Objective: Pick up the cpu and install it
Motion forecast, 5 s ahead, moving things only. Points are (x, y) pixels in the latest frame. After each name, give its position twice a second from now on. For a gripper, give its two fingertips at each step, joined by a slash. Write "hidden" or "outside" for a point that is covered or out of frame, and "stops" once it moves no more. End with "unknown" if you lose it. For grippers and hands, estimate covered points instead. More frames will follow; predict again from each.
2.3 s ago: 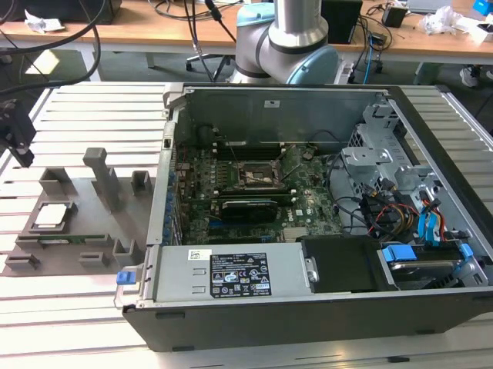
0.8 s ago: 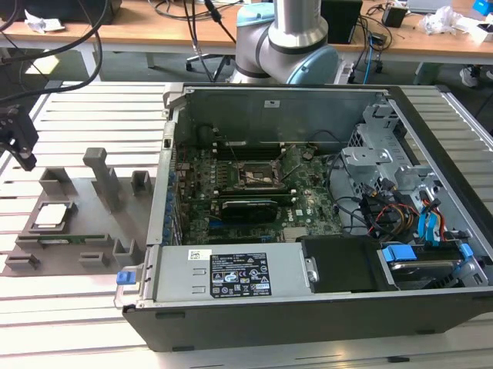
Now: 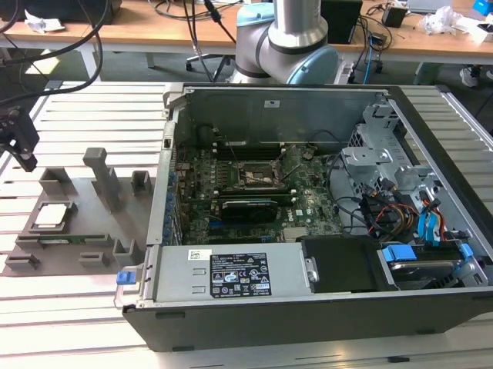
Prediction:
gripper: (34, 172)/outside (35, 172)/outside (35, 173)/outside (38, 177)/outside (39, 178)/outside (40, 179)/outside (40, 180)/outside (41, 181)/(1, 182) stops

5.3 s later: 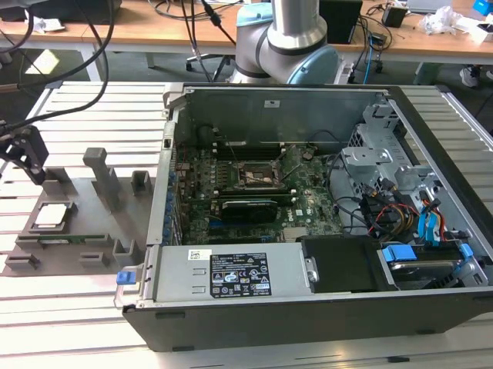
gripper: (43, 184)/(3, 185) (44, 185)/(4, 186) (45, 186)/(5, 187) (50, 188)/(11, 189) (51, 189)/(11, 191) (52, 191)/(13, 193) (53, 192)/(13, 194) stops

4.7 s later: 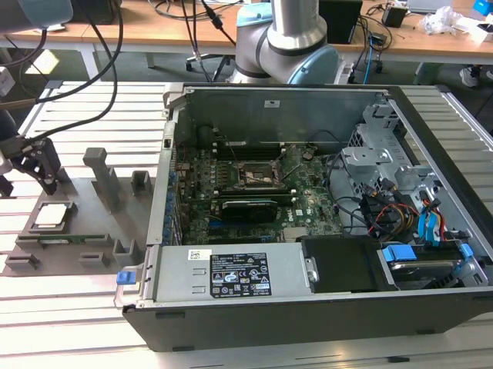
gripper: (54, 194)/(15, 196) (55, 194)/(16, 197) (55, 195)/(16, 197) (55, 196)/(17, 198) (56, 196)/(17, 198) (56, 197)/(18, 199) (57, 198)/(19, 200) (57, 198)/(19, 201) (58, 199)/(20, 201) (59, 200)/(21, 202) (61, 202)/(23, 204)

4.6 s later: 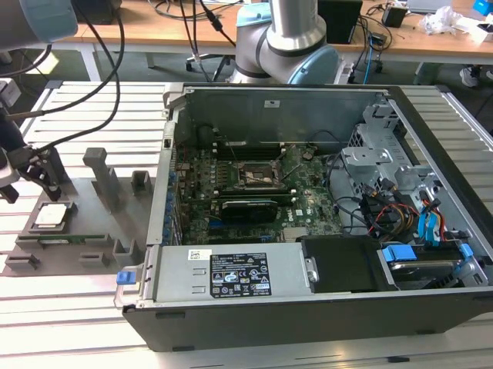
gripper: (59, 200)/(21, 203) (61, 203)/(24, 205) (66, 206)/(29, 208) (70, 212)/(34, 214) (71, 214)/(35, 216) (73, 216)/(37, 219) (73, 218)/(38, 220) (74, 218)/(38, 220) (70, 219)/(43, 221) stops

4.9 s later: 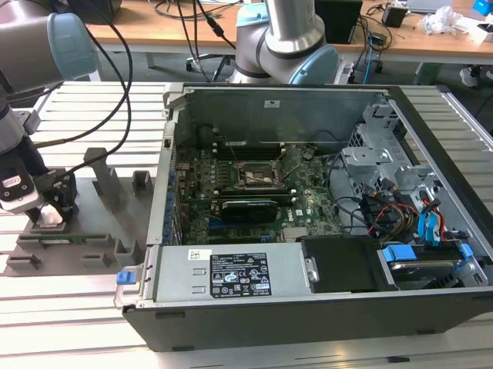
silver square CPU: (51, 216) (51, 216) (50, 214) (47, 211) (45, 208) (41, 204) (37, 201) (34, 197) (31, 193) (28, 189) (25, 185)
gripper: (70, 220)/(44, 221) (70, 220)/(44, 221) (69, 218)/(43, 220) (67, 216)/(41, 217) (66, 213)/(39, 215) (63, 210)/(36, 212) (60, 205)/(32, 207) (57, 201)/(29, 203) (54, 197)/(26, 199) (51, 193)/(22, 195) (49, 189)/(20, 191)

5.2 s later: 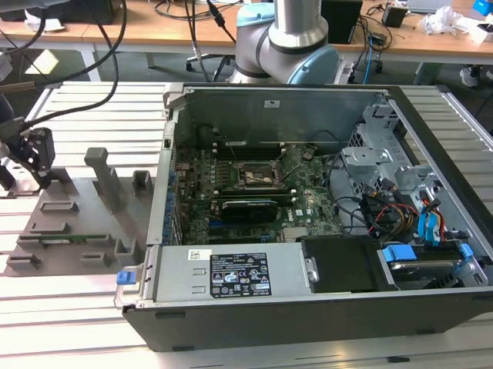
silver square CPU: (24, 184) (21, 179) (19, 175) (16, 171) (13, 167) (11, 163) (8, 160) (5, 155) (3, 150) (1, 145) (0, 141)
gripper: (48, 188)/(18, 189) (46, 184)/(16, 186) (43, 181)/(13, 183) (41, 177)/(10, 179) (38, 173)/(7, 175) (36, 170)/(4, 172) (33, 166)/(1, 168) (31, 163)/outside (28, 159)/outside (25, 154)/outside (22, 149)/outside

